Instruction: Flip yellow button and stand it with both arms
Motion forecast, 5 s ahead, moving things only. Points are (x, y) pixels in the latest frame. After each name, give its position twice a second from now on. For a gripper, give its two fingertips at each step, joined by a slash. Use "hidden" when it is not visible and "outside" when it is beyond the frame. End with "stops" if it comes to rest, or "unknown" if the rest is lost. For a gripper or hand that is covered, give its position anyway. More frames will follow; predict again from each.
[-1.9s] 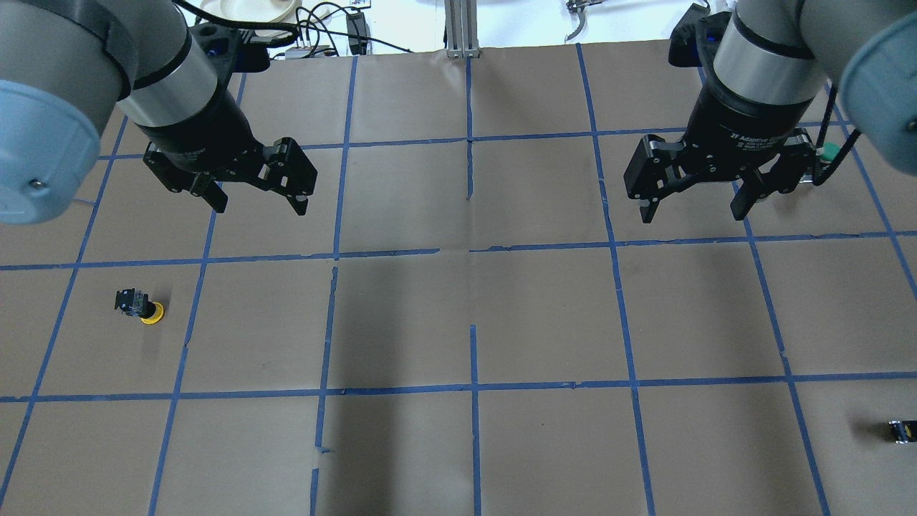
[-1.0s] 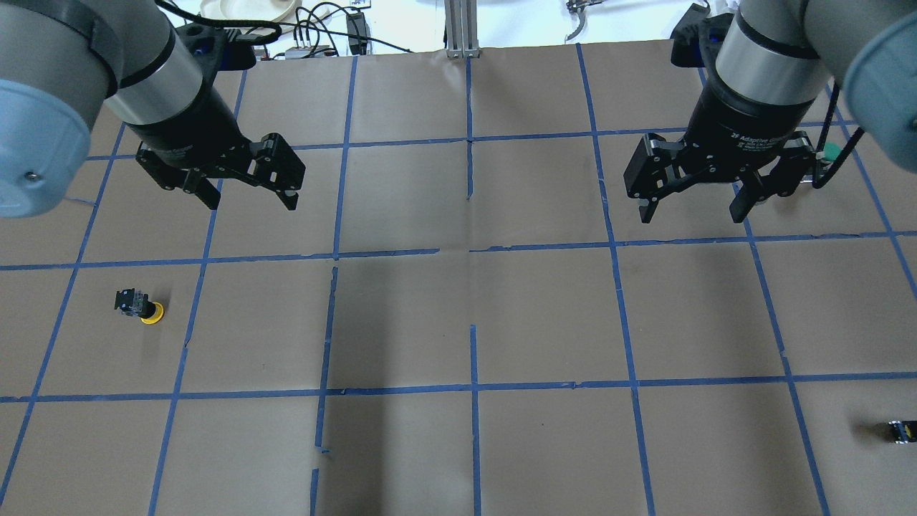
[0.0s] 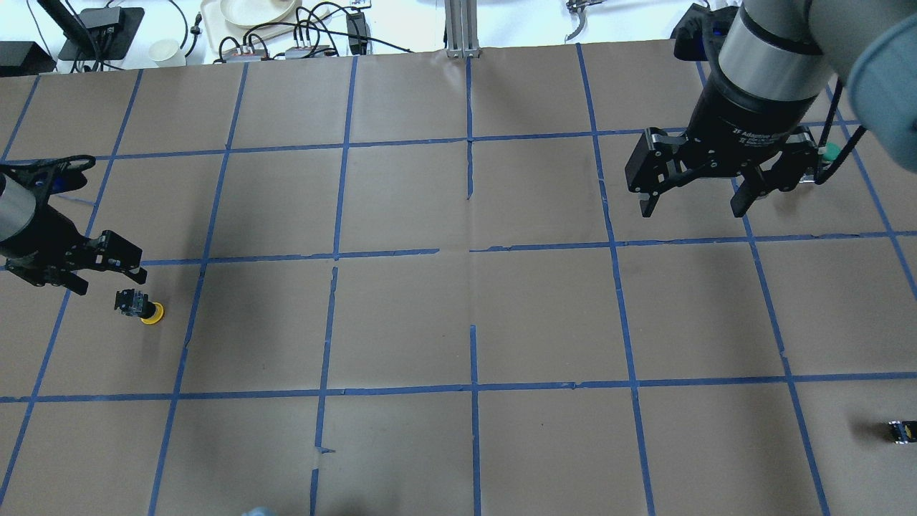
yellow push button: (139, 305) (139, 305) (139, 305) (139, 305) (201, 278) (320, 233) (434, 198) (516, 199) (533, 183) (541, 175) (543, 174)
robot's left gripper: (86, 288)/(141, 278) (76, 314)/(129, 305) (99, 315)/(148, 305) (115, 311)/(142, 305) (158, 285)/(174, 282) (301, 241)/(310, 236) (421, 206)/(426, 199) (490, 208)/(496, 205) (515, 195)/(518, 190) (518, 186)/(521, 182) (518, 186)/(521, 182)
robot's right gripper: (647, 209)/(730, 211) (647, 204)/(730, 206) (649, 200)/(733, 202) (645, 202)/(728, 204) (644, 202)/(727, 206) (644, 192)/(728, 211) (601, 174)/(667, 225) (566, 133)/(614, 203) (566, 136)/(603, 209) (555, 146)/(588, 220) (555, 148)/(583, 215)

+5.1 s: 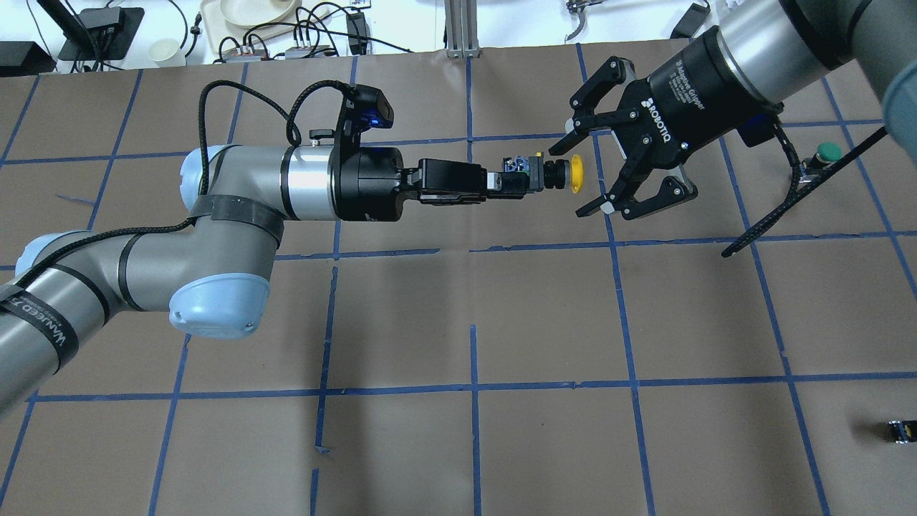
yellow push button: (543, 173) (546, 172) (549, 170) (571, 167) (688, 199) (779, 239) (826, 256) hidden hidden hidden hidden
robot's left gripper: (519, 187)/(521, 182) (522, 189)/(525, 185) (522, 192)/(526, 186) (503, 187)/(516, 168) (437, 165)/(480, 148) (271, 205)/(338, 205) (199, 212)/(271, 217) (198, 212)/(270, 218) (196, 212)/(269, 218) (197, 212)/(269, 218) (202, 191)/(274, 189)
robot's right gripper: (555, 151)/(581, 212) (556, 165)/(570, 198) (557, 162)/(571, 195) (580, 152)/(596, 184) (691, 178)/(719, 200) (785, 219)/(819, 226) (829, 232)/(863, 235) (855, 246)/(888, 252) (876, 255)/(908, 262) (864, 274)/(893, 287) (860, 284)/(886, 297)

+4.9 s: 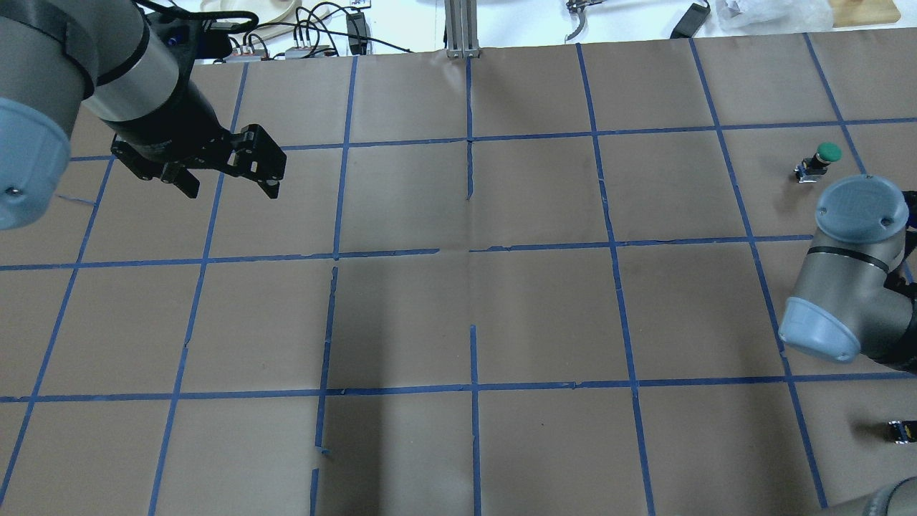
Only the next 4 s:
robot's left gripper: (200, 192)/(273, 191) (219, 186)/(289, 178) stops
robot's right gripper: (859, 285)/(885, 298) (866, 276)/(893, 289) (862, 273)/(889, 286) (843, 261)/(896, 283) (839, 259)/(907, 281) (812, 262)/(884, 284) (795, 229)/(872, 253) (700, 215)/(782, 223) (675, 237)/(762, 236)

